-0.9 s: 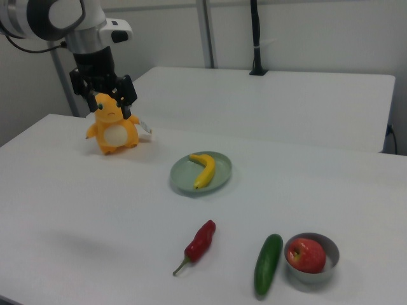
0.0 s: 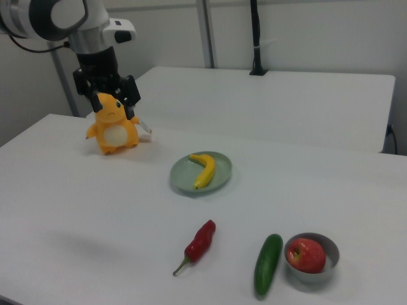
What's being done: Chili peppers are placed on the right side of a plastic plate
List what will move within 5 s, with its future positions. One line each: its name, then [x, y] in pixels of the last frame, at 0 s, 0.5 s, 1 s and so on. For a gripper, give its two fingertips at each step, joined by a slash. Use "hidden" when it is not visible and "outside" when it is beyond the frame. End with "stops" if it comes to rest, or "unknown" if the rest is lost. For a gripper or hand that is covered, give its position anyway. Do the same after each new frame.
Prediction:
red chili pepper: [199, 245] [199, 245] [199, 245] [199, 245] [199, 245] [199, 245] [199, 245] [200, 245] [201, 246] [202, 236] [218, 206]
gripper: [131, 117]/[101, 111] [147, 118]/[114, 114] [171, 130]/[137, 127] [188, 165]/[154, 162] [199, 211]/[167, 209] [215, 234]/[183, 232] [216, 244]/[187, 241] [210, 248]/[194, 246] [208, 248]/[196, 247] [209, 239]/[197, 238] [211, 188]/[199, 186]

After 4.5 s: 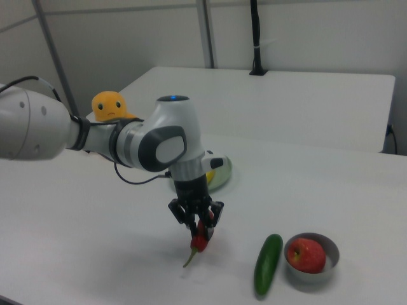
red chili pepper: [202, 235] [219, 204] [236, 174] [245, 164] [249, 170] [252, 176] stops
gripper: [209, 238]/[197, 237] [211, 186]/[199, 184] [239, 161]/[228, 160] [259, 170]/[248, 170] [259, 172]/[249, 172] [260, 172]/[239, 172] [262, 154]/[236, 155] [246, 122]/[217, 119] [187, 114]/[159, 104] [122, 112]/[95, 101] [119, 118]/[90, 110]

